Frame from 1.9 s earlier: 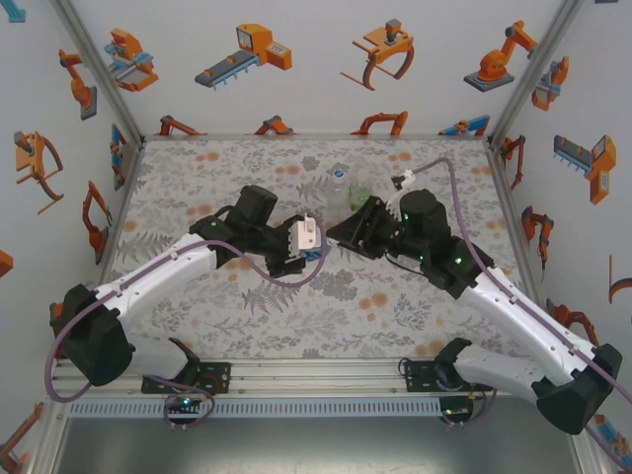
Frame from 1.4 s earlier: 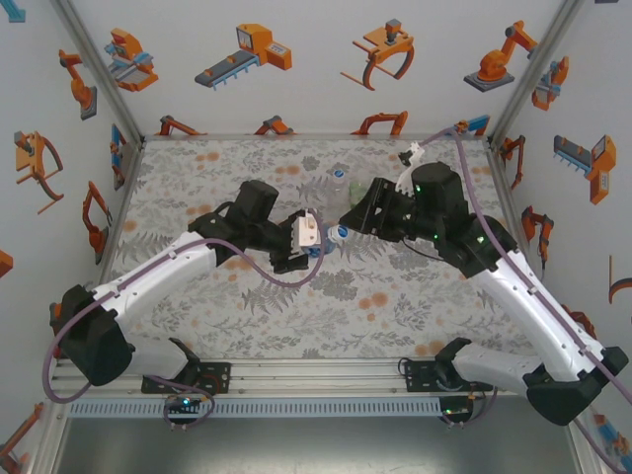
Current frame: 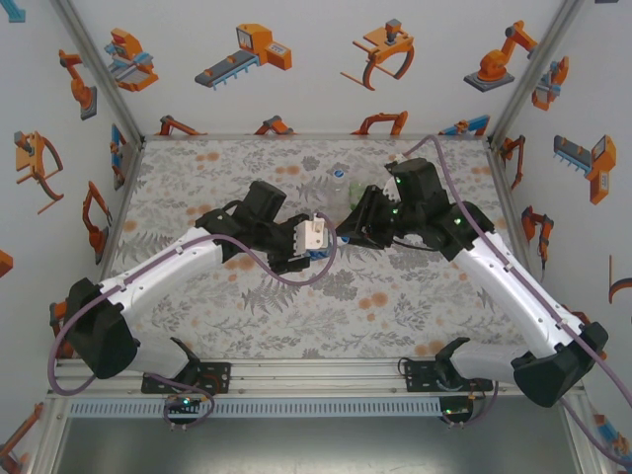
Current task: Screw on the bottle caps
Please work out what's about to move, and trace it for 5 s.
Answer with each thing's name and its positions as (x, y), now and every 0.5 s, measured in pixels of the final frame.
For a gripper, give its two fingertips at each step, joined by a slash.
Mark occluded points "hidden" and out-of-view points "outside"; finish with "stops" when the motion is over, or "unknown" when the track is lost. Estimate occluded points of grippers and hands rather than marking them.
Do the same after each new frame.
clear bottle with blue label: (315, 249) (315, 250) (313, 244) (309, 235) (310, 238) (313, 249) (314, 257) (315, 263) stops
white and blue bottle cap: (343, 237) (347, 236) hidden hidden hidden (353, 249) (350, 253) (347, 257) stops
robot's left gripper: (315, 241)/(315, 264) (317, 242)/(317, 265) (317, 239)/(315, 262) (309, 230)/(309, 253) (311, 230)/(310, 253) (321, 250)/(317, 273) (321, 255)/(316, 279) (321, 257)/(316, 281) stops
robot's right gripper: (342, 215)/(352, 222) (345, 214)/(354, 219) (355, 210)/(364, 208) (363, 219)/(373, 216) (357, 231)/(365, 224) (346, 245)/(350, 232) (346, 258)/(347, 241) (338, 261)/(338, 245) (336, 266)/(335, 250) (333, 262)/(334, 247) (341, 236)/(348, 236)

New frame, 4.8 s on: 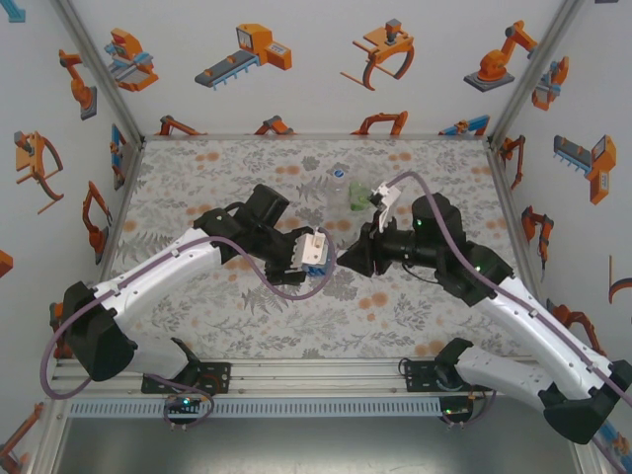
robot's right gripper: (337, 242)/(344, 235) (345, 236)/(352, 243) (344, 218)/(361, 225) (341, 235)/(354, 214) (340, 266)/(343, 237) (338, 268)/(339, 244) (336, 256)/(338, 242) (344, 232)/(351, 234) (345, 224)/(362, 232) (342, 252)/(352, 226) (344, 270)/(344, 247)

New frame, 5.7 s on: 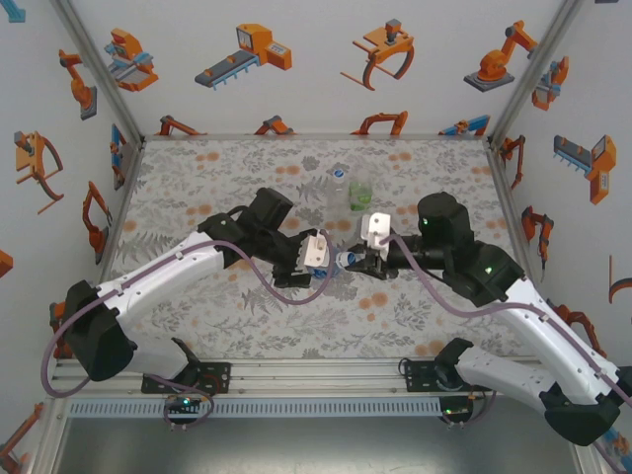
robot's right gripper: (340, 261)/(341, 246) (349, 235)/(356, 237) (352, 225)/(366, 227) (343, 264)/(346, 239) (342, 271)/(343, 252) (341, 255)/(345, 242) (349, 235)/(357, 240) (347, 230)/(362, 228) (345, 263)/(348, 239) (344, 273)/(343, 254) (343, 267)/(344, 252)

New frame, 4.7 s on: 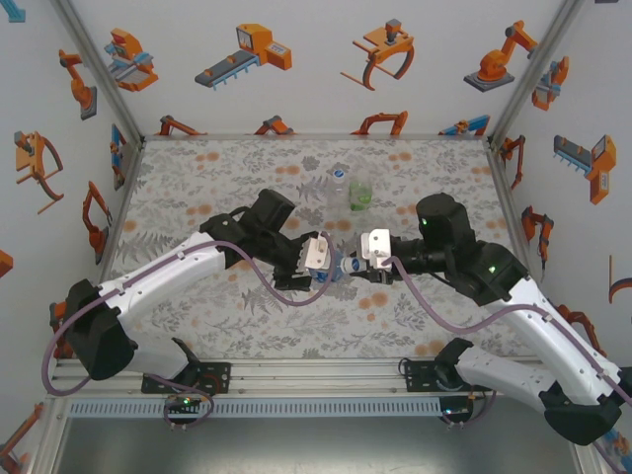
robot's right gripper: (344, 273)/(343, 255) (343, 253)/(348, 242) (357, 235)/(365, 239) (354, 220)/(367, 216) (344, 264)/(347, 240) (345, 271)/(345, 251) (342, 260)/(345, 246) (347, 236)/(355, 239) (350, 229)/(363, 236) (345, 235)/(357, 219) (346, 273)/(346, 249)

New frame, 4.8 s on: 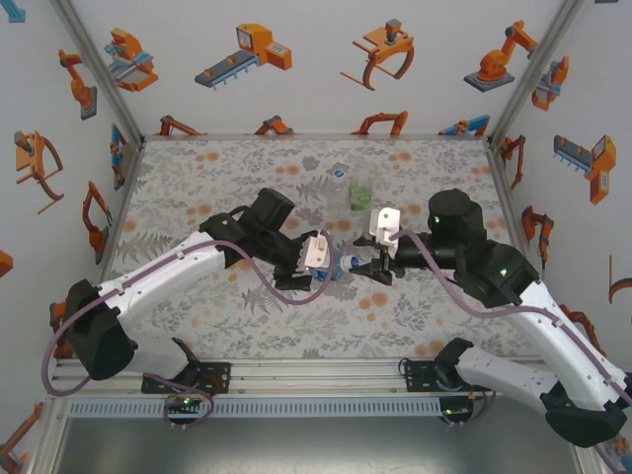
clear bottle with blue label: (322, 269) (322, 269) (321, 268) (320, 265) (320, 259) (319, 255) (315, 253) stops
white and blue bottle cap: (351, 262) (352, 263) (350, 262) (348, 258) (345, 251) (346, 247) (342, 243) (341, 245) stops
robot's left gripper: (328, 263)/(322, 286) (328, 263)/(322, 286) (328, 263)/(322, 287) (326, 259)/(322, 283) (323, 252)/(320, 275) (324, 249)/(322, 273) (320, 248)/(317, 271) stops
robot's right gripper: (344, 262)/(347, 238) (345, 275)/(345, 254) (343, 271)/(343, 255) (342, 242)/(349, 236) (347, 228)/(355, 232) (342, 238)/(353, 220) (337, 256)/(338, 232) (332, 250)/(333, 229) (330, 253)/(330, 232) (332, 251)/(333, 232) (333, 237)/(339, 227)

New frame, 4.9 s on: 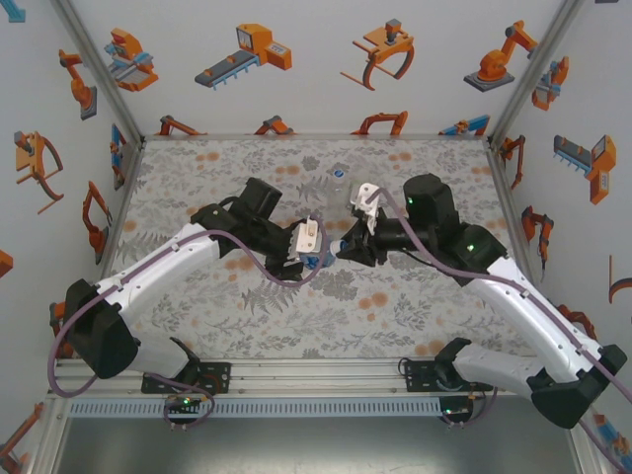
clear bottle with blue label: (313, 256) (313, 255) (322, 246) (341, 214) (342, 204) stops
white and blue bottle cap: (339, 247) (338, 246) (342, 234) (349, 199) hidden hidden (343, 191) stops
robot's left gripper: (318, 252)/(314, 275) (316, 250)/(313, 273) (316, 229)/(316, 267) (305, 209)/(313, 248) (297, 199)/(309, 237) (297, 199)/(309, 237) (291, 194)/(306, 230) (239, 178)/(268, 197) (191, 217)/(224, 220) (187, 225)/(218, 226) (185, 222)/(216, 220)
robot's right gripper: (331, 242)/(335, 230) (344, 222)/(352, 226) (348, 212)/(356, 216) (344, 186)/(355, 185) (333, 176)/(344, 173) (336, 176)/(348, 173) (347, 164)/(372, 159) (412, 190)/(450, 190) (434, 224)/(468, 228) (426, 225)/(459, 229) (427, 219)/(460, 223)

